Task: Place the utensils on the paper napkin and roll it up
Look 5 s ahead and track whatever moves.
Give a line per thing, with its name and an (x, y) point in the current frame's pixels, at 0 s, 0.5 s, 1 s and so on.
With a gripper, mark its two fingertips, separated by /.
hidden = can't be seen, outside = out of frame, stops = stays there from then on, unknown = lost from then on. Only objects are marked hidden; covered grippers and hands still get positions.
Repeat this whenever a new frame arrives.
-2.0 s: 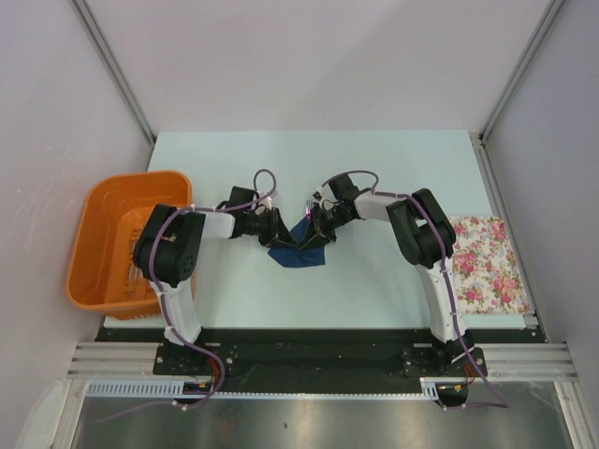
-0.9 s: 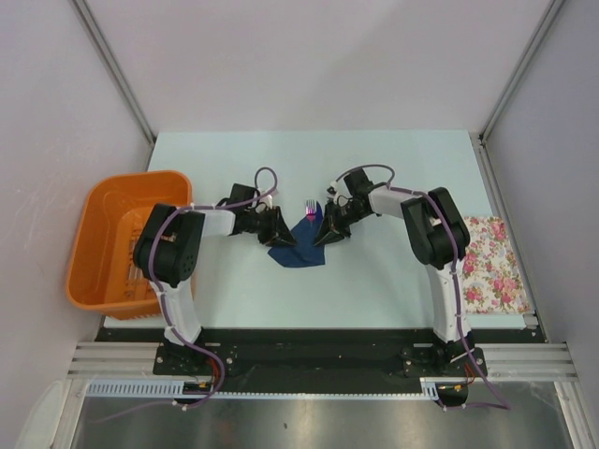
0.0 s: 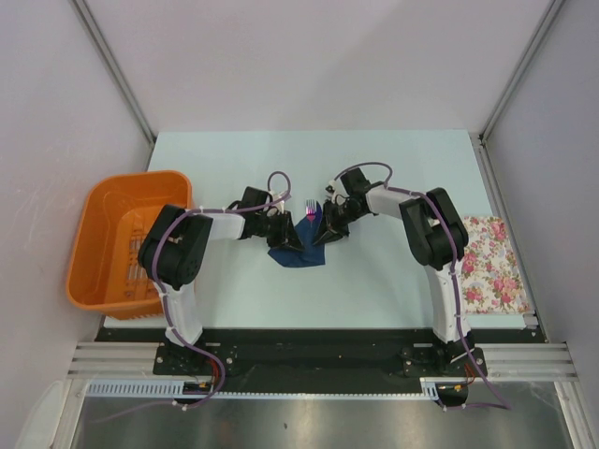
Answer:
robot's right gripper: (313, 244)/(314, 245) (308, 236)/(309, 236) (308, 240)/(308, 240) (309, 239)/(309, 239) (310, 225)/(315, 227) (307, 234)/(309, 235) (309, 240)/(309, 240) (309, 240)/(309, 240) (310, 230)/(312, 231) (308, 236)/(309, 236) (308, 239)/(308, 239)

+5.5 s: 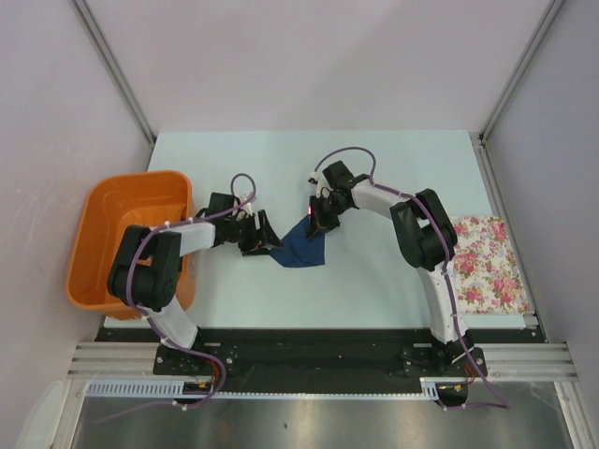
robot's left gripper: (269, 253)/(283, 247) (271, 251)/(285, 244) (274, 252)/(287, 245) (298, 243)/(309, 238) (284, 237)/(296, 231) (284, 247)/(294, 242) (281, 253)/(286, 250) (283, 252)/(283, 252) (305, 243)/(305, 243) (307, 250)/(307, 250) (300, 247)/(300, 247)

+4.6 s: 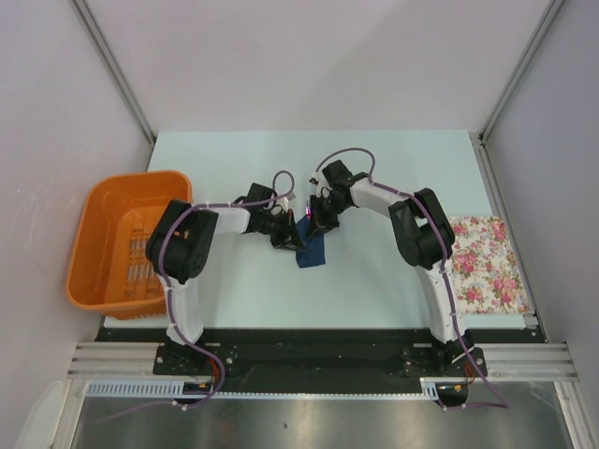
robot's left gripper: (306, 250)/(306, 250) (301, 247)/(301, 247) (314, 250)/(314, 250) (311, 250)/(311, 250) (311, 250)/(311, 250) (310, 251)/(310, 251) (310, 250)/(310, 250) (311, 250)/(311, 250) (314, 244)/(314, 244) (322, 241)/(322, 241) (329, 244)/(329, 244)
robot's right gripper: (308, 240)/(308, 240) (308, 239)/(308, 239) (308, 239)/(308, 239) (310, 227)/(311, 227) (308, 219)/(308, 219) (310, 228)/(310, 228) (312, 229)/(312, 229) (311, 231)/(311, 231) (311, 231)/(311, 231) (308, 235)/(308, 235) (307, 236)/(307, 236)

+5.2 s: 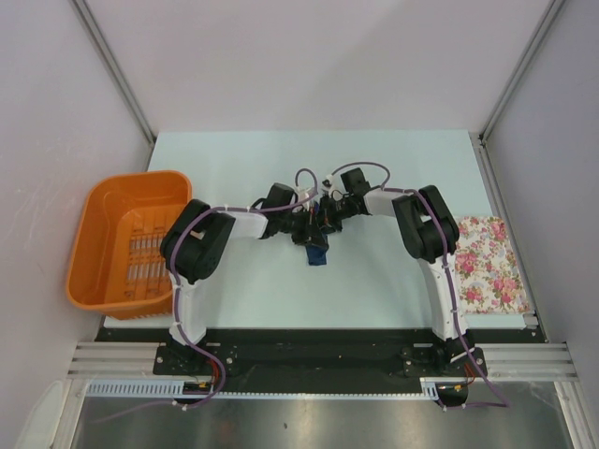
robot's left gripper: (329, 247)/(329, 247) (327, 247)/(327, 247) (327, 248)/(327, 248) (330, 250)/(330, 250) (333, 251)/(333, 251) (331, 251)/(332, 251) (330, 251)/(335, 251) (330, 251)/(336, 251) (322, 242)/(330, 241) (319, 245)/(320, 245) (320, 258)/(320, 258)
robot's right gripper: (308, 236)/(308, 236) (318, 221)/(318, 221) (317, 226)/(317, 226) (316, 228)/(316, 228) (316, 228)/(316, 228) (324, 224)/(328, 227) (324, 228)/(332, 232) (325, 236)/(325, 236) stops

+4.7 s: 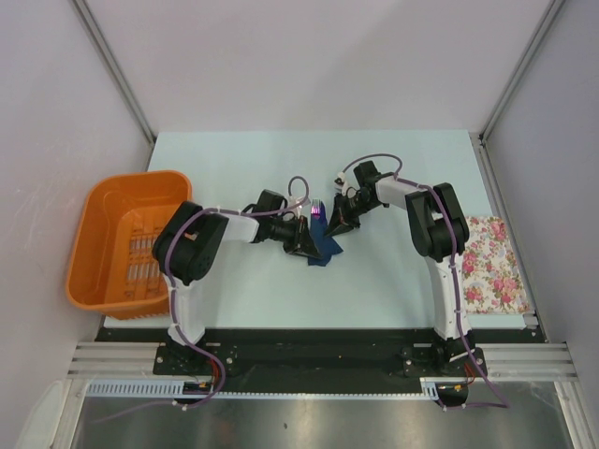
dark blue paper napkin: (322, 239) (322, 239) (322, 239) (322, 239) (323, 241) (323, 241) (322, 241) (320, 241) (318, 240) (314, 238) (314, 220)
iridescent purple fork: (315, 230) (315, 230) (316, 230) (316, 230) (316, 231) (316, 231) (314, 231) (313, 230) (310, 230) (308, 227) (305, 206)
dark metallic knife: (319, 231) (319, 231) (319, 231) (320, 231) (320, 232) (320, 232) (318, 232) (316, 231) (314, 230) (311, 227) (307, 205)
robot's left gripper: (320, 257)/(321, 256) (320, 258)/(320, 258) (319, 258)/(320, 258) (319, 255)/(321, 255) (325, 264)/(326, 264) (324, 265)/(325, 265) (324, 265)/(324, 264) (321, 261)/(325, 260) (280, 210)/(297, 211) (260, 184)/(281, 191) (262, 186)/(275, 200)
robot's right gripper: (326, 236)/(326, 236) (325, 232)/(330, 236) (328, 240)/(329, 240) (329, 240)/(329, 240) (328, 241)/(328, 241) (325, 232)/(333, 237) (318, 232)/(326, 234) (323, 233)/(323, 233) (320, 231)/(320, 231) (315, 225)/(315, 225) (310, 207)/(310, 207)

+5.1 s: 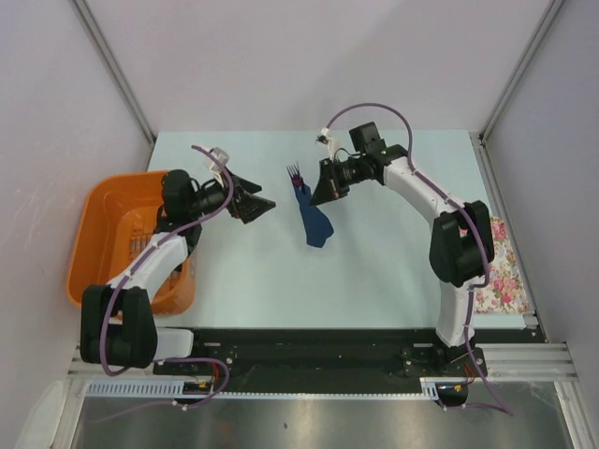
dark blue paper napkin: (314, 218) (295, 225) (288, 239) (287, 249) (289, 253) (290, 249) (290, 247) (289, 247) (289, 243) (289, 239) (291, 224)
iridescent purple fork: (304, 204) (279, 212) (274, 230) (272, 239) (272, 243) (275, 240) (275, 239) (275, 238) (277, 235) (278, 230) (279, 216)
dark metallic knife: (307, 203) (283, 209) (277, 225) (274, 236) (275, 242) (279, 238) (280, 234) (280, 234) (281, 230) (282, 226) (283, 210)
robot's left gripper: (262, 188)/(275, 203) (276, 211)/(280, 239) (280, 226)/(280, 257) (281, 234)/(280, 256) (282, 243)/(282, 243) (285, 237)/(285, 237) (285, 232)/(285, 232) (285, 233)/(285, 233) (288, 234)/(288, 234) (291, 224)/(291, 224) (289, 197)/(289, 197)
robot's right gripper: (309, 206)/(309, 206) (292, 211)/(292, 211) (281, 233)/(281, 233) (280, 241)/(280, 241) (281, 242)/(281, 242) (296, 240)/(304, 208) (315, 258)/(320, 233) (318, 245)/(318, 245) (303, 235)/(303, 235) (301, 227)/(304, 220) (320, 206)/(335, 189)

